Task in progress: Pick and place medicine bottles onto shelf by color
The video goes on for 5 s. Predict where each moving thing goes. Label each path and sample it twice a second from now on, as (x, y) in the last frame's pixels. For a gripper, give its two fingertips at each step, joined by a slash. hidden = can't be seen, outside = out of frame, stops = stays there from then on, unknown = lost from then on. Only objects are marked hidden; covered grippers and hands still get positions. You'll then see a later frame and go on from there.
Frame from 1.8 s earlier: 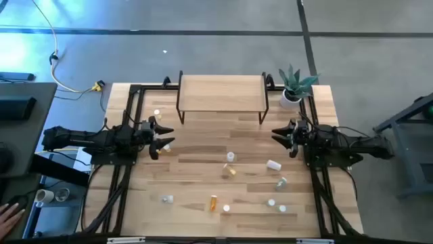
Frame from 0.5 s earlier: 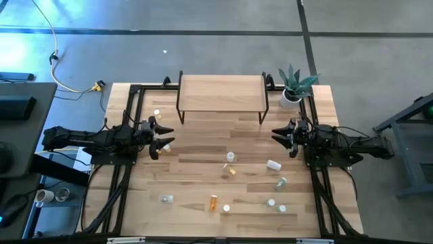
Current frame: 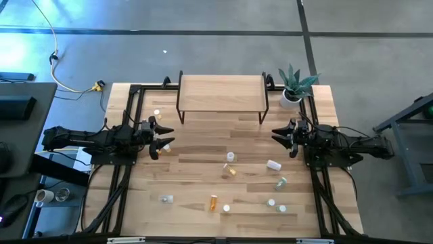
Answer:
robot's left gripper: (174, 131)/(175, 139) (174, 131)/(175, 139) (174, 131)/(175, 139) (174, 131)/(175, 139) (174, 131)/(175, 138) (172, 125)/(173, 131) stops
robot's right gripper: (271, 136)/(271, 131) (271, 136)/(271, 131) (271, 136)/(271, 131) (271, 135)/(271, 131) (274, 127)/(273, 124) (282, 117)/(281, 115) (290, 112)/(289, 107) (268, 120)/(270, 112) (250, 138)/(252, 128) (237, 149)/(237, 138) (231, 158)/(230, 148)

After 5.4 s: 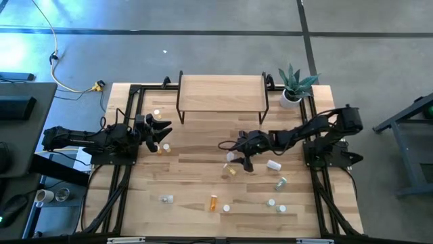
white plastic medicine bottle: (231, 157) (231, 157) (231, 157) (230, 157) (222, 145) (221, 116) (230, 81) (242, 70) (241, 79) (239, 81) (238, 81)
robot's right gripper: (230, 161)/(229, 151) (230, 162)/(229, 152) (230, 161)/(229, 153) (230, 159)/(230, 154) (223, 146)/(223, 142) (215, 112)/(217, 107) (226, 79)/(229, 75) (240, 70)/(243, 66) (239, 82)/(242, 78) stops

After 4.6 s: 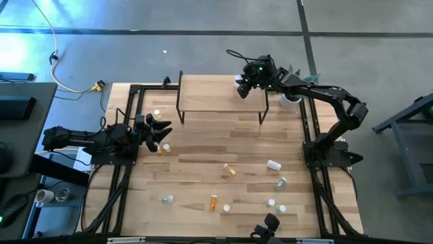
robot's left gripper: (172, 123)/(173, 129) (172, 123)/(173, 129) (172, 123)/(174, 130) (170, 120)/(172, 129) (167, 127)/(169, 137) (172, 138)/(173, 148) (165, 139)/(167, 149) (164, 140)/(165, 150) stops
robot's right gripper: (236, 81)/(239, 78) (237, 81)/(241, 77) (236, 78)/(241, 72) (235, 69)/(240, 63) stops

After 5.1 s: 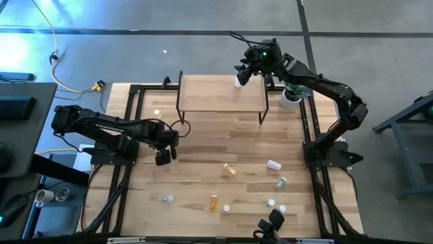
robot's left gripper: (165, 142)/(167, 152) (166, 145)/(167, 152) (167, 146)/(168, 151) (167, 148)/(168, 153) (170, 137)/(171, 141) (173, 101)/(174, 106) (179, 72)/(181, 77) (188, 73)/(191, 77) (190, 77)/(193, 80) stops

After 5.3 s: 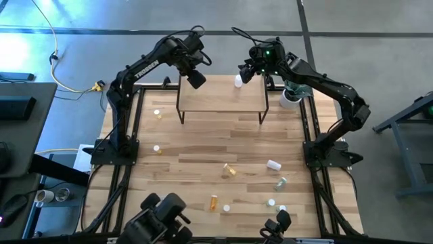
robot's left gripper: (191, 76)/(195, 80) (188, 70)/(192, 75) (189, 84)/(192, 90) (195, 102)/(197, 108) (196, 121)/(197, 127) (197, 134)/(198, 141) (197, 142)/(196, 149) (195, 149)/(195, 155) stops
robot's right gripper: (239, 66)/(244, 62) (241, 68)/(246, 64) (244, 79)/(250, 75) (245, 106)/(250, 100) (245, 131)/(250, 126) (257, 158)/(263, 153) (269, 182)/(274, 176) (275, 199)/(280, 192) (270, 204)/(275, 197) stops

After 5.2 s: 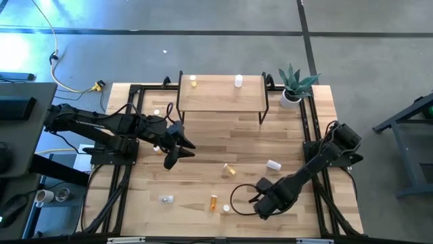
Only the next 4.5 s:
robot's left gripper: (195, 149)/(195, 155) (195, 149)/(195, 155) (196, 145)/(196, 151) (197, 134)/(197, 141) (196, 122)/(197, 129) (195, 117)/(196, 123) (194, 110)/(196, 116) (192, 105)/(195, 111) stops
robot's right gripper: (268, 204)/(274, 198) (269, 205)/(274, 200) (268, 203)/(270, 199) (253, 193)/(256, 190) (240, 164)/(243, 160) (243, 118)/(246, 115) (256, 76)/(259, 74) (264, 48)/(268, 46) (261, 59)/(264, 57) (257, 79)/(260, 76)

